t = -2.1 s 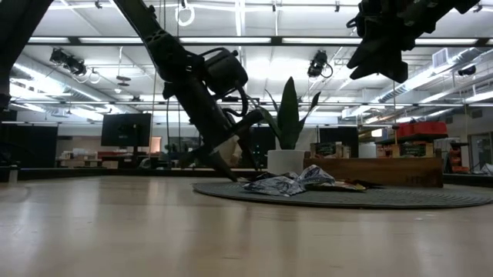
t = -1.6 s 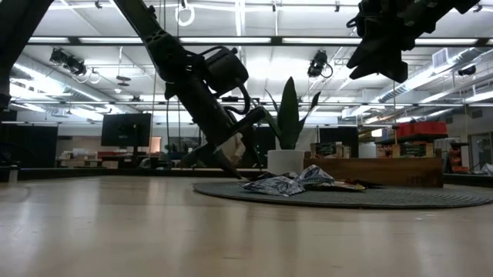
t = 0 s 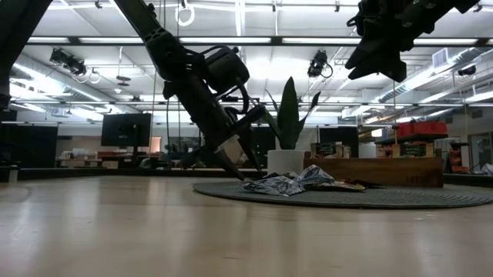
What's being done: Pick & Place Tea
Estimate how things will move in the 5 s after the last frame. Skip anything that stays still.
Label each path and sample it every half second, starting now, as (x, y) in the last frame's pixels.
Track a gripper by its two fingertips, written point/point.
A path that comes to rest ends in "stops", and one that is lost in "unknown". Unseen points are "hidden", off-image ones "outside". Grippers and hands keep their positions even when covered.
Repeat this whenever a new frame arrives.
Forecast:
green and silver tea packet: (262, 178) (266, 178) (274, 178) (280, 177) (285, 144) (282, 111) (272, 96) (268, 91) (267, 90) (300, 105) (341, 126)
silver patterned tea packet: (273, 186) (277, 186) (288, 186) (292, 187) stops
blue and silver tea packet: (315, 176) (317, 175) (324, 178) (328, 178) stops
yellow and red tea packet: (339, 185) (341, 185) (352, 185) (356, 185) stops
round grey placemat: (344, 195) (347, 195) (357, 195) (361, 195) stops
robot's left gripper: (244, 179)/(258, 169) (249, 184)/(264, 174) (255, 186)/(265, 178) (259, 182)/(259, 182) (270, 133)/(270, 133) (264, 95)/(264, 95) (250, 91)/(250, 91) (247, 80)/(247, 80) (247, 81)/(247, 81) (232, 57)/(235, 54) (232, 45)/(236, 41)
robot's right gripper: (346, 69)/(349, 79) (345, 69)/(348, 78) (344, 68)/(347, 77) (344, 69)/(347, 78) (344, 63)/(345, 73) (302, 30)/(303, 39) (267, 74)/(270, 82) (262, 79)/(265, 86) (264, 81)/(264, 81) (307, 46)/(307, 46) (350, 97)/(350, 97)

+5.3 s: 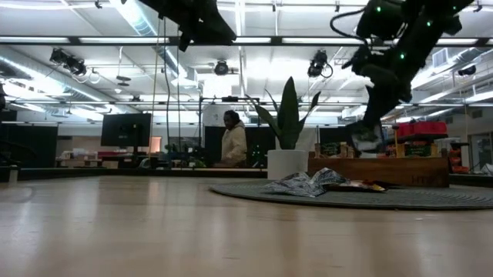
green and silver tea packet: (366, 138) (369, 145) (373, 155) stops
robot's left gripper: (233, 44)/(237, 39) (234, 43)/(237, 37) (234, 41)/(238, 36) (232, 47)/(236, 42) (235, 66)/(239, 62) (240, 77)/(243, 72) (258, 87)/(258, 80) (289, 129)/(284, 124) (299, 162)/(293, 160) (294, 186)/(289, 187) (292, 187)/(292, 186)
robot's right gripper: (364, 127)/(364, 127) (370, 144)/(370, 144) (372, 149)/(374, 149) (357, 124)/(365, 126) (337, 68)/(340, 76) (338, 64)/(338, 71) (335, 71)/(335, 77) (344, 69)/(342, 78) stops

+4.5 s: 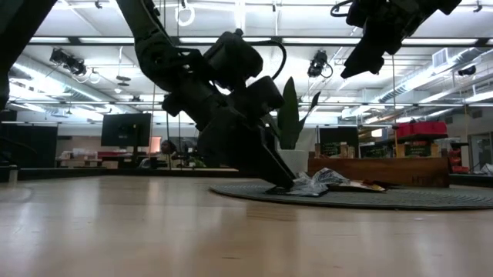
silver patterned tea packet: (297, 186) (301, 187) (289, 171) (269, 144) (265, 108) (275, 88) (281, 84) (301, 82) (321, 80) (360, 117) (371, 143)
robot's left gripper: (294, 186)/(289, 187) (292, 187)/(292, 186) (292, 146)/(292, 145) (256, 136)/(257, 136) (258, 107)/(258, 107) (263, 95)/(263, 94) (266, 90)/(266, 90) (268, 87)/(269, 83) (253, 60)/(254, 55) (248, 50)/(248, 45) (249, 50)/(250, 45)
robot's right gripper: (345, 68)/(342, 77) (345, 68)/(342, 77) (344, 66)/(341, 76) (323, 25)/(318, 37) (302, 32)/(298, 38) (279, 64)/(272, 64) (285, 79)/(280, 78) (286, 81)/(285, 81) (321, 70)/(321, 70) (365, 115)/(365, 115) (376, 144)/(376, 144)

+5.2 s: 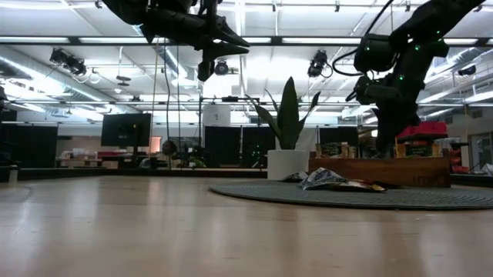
robot's left gripper: (249, 50)/(250, 46) (249, 50)/(250, 46) (249, 51)/(250, 46) (248, 59)/(249, 54) (251, 64)/(255, 52) (244, 72)/(248, 57) (236, 77)/(238, 62) (233, 79)/(234, 63) stops
robot's right gripper: (378, 149)/(378, 149) (373, 148)/(374, 149) (371, 144)/(375, 146) (352, 74)/(354, 81) (338, 57)/(341, 68) (324, 136)/(334, 144) (313, 160)/(326, 167) (316, 156)/(329, 164) (314, 155)/(328, 164) (314, 152)/(329, 161) (304, 148)/(325, 162)

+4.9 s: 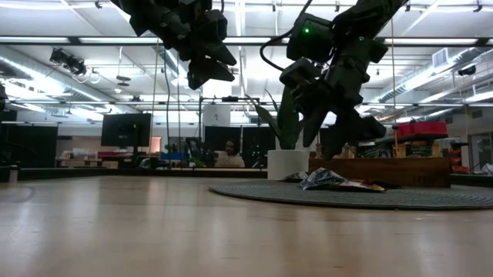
blue and silver tea packet: (324, 178) (324, 178) (324, 178) (322, 177) (313, 134) (291, 58) (280, 32) (278, 23) (277, 23) (275, 24) (273, 25)
robot's left gripper: (233, 79)/(235, 64) (233, 79)/(234, 64) (233, 79)/(235, 64) (233, 79)/(234, 64) (234, 79)/(234, 65) (263, 26)/(257, 19) (269, 12)/(263, 14) (269, 18)/(264, 22) (269, 15)/(266, 19) (268, 14)/(268, 14) (262, 32)/(262, 32)
robot's right gripper: (306, 147)/(325, 161) (309, 158)/(332, 168) (310, 171)/(332, 180) (317, 175)/(321, 177) (310, 142)/(311, 143) (294, 67)/(294, 67) (281, 43)/(281, 43) (280, 36)/(280, 36) (280, 37)/(280, 37) (276, 31)/(277, 33) outside/(277, 22)

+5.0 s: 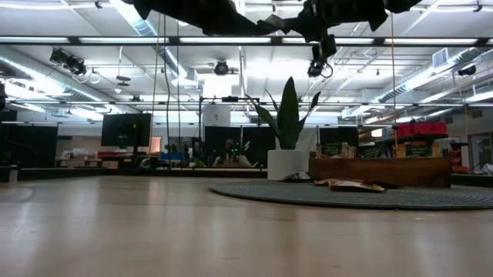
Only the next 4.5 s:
blue and silver tea packet: (273, 25) (270, 37) (269, 40) (271, 31) (272, 25) (272, 23) (326, 52) (368, 95) (373, 134) (376, 148)
robot's left gripper: (262, 32)/(262, 32) (261, 36)/(261, 35) (260, 32)/(260, 32) (264, 19)/(264, 19) (263, 16)/(263, 16) (263, 17)/(263, 16) (252, 41)/(252, 38) (254, 38)/(254, 36) (258, 31)/(258, 29) (259, 37)/(259, 35)
robot's right gripper: outside/(277, 22) outside (293, 22)/(299, 41) (282, 5)/(284, 26) (277, 14)/(279, 29) (277, 20)/(277, 20) (338, 48)/(338, 48) (371, 88)/(371, 88) (378, 134)/(378, 134) (382, 146)/(382, 146)

